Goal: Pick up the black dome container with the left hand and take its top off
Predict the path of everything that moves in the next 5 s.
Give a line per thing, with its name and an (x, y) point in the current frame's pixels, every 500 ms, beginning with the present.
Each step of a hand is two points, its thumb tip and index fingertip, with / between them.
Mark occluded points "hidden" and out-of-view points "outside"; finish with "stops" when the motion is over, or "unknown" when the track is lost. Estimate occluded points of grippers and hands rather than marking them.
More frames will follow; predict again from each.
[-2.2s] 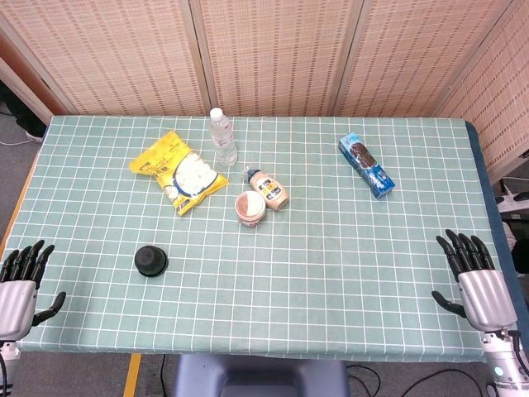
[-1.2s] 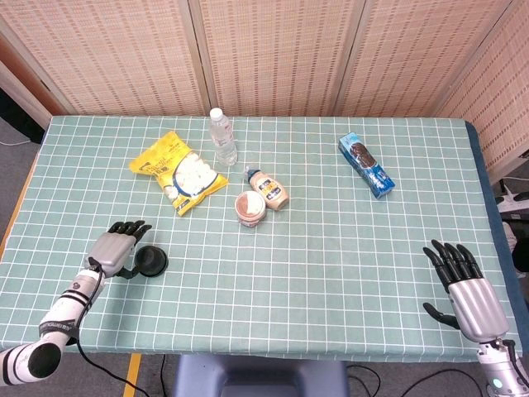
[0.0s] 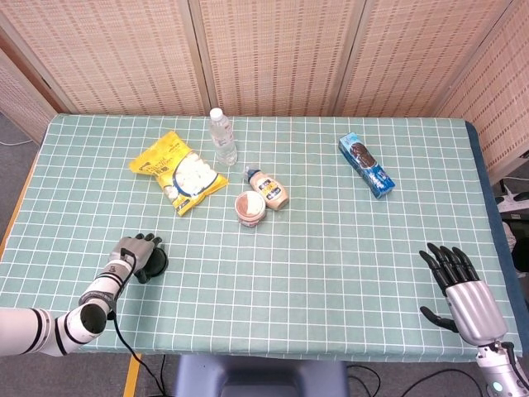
black dome top: (150, 260) (150, 260) (150, 260) (150, 263) (164, 255) (182, 234) (171, 234) (130, 241) (114, 241) (141, 252) (137, 254)
black round container base: (152, 262) (152, 262) (152, 262) (153, 264) (169, 256) (189, 236) (178, 236) (134, 243) (117, 242) (144, 253) (139, 255)
left robot hand: (145, 280)/(160, 241) (144, 280)/(159, 243) (143, 280)/(157, 246) (143, 281)/(158, 247) (157, 273)/(171, 239) (180, 252)/(187, 218) (169, 251)/(178, 218) (130, 257)/(139, 226) (118, 257)/(123, 225) (133, 270)/(146, 235) (128, 272)/(142, 237)

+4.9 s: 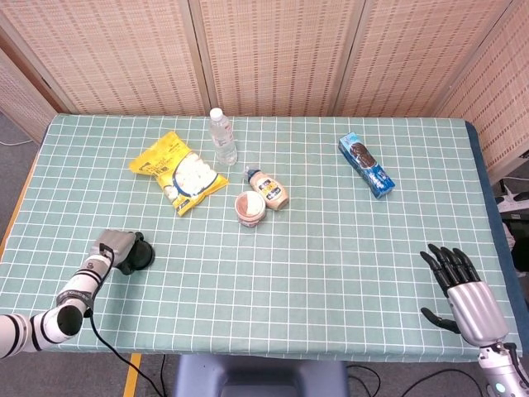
black dome top: (137, 254) (136, 253) (136, 253) (136, 253) (136, 253) (136, 253) (135, 253) (137, 250) (130, 242) (110, 240) (99, 245)
left robot hand: (128, 272)/(142, 237) (126, 272)/(141, 237) (124, 273)/(141, 229) (126, 273)/(144, 228) (126, 272)/(141, 228) (127, 273)/(144, 227) (126, 271)/(142, 230) (126, 268)/(141, 230) (119, 262)/(132, 223) (101, 260)/(111, 221) (90, 264)/(100, 221)

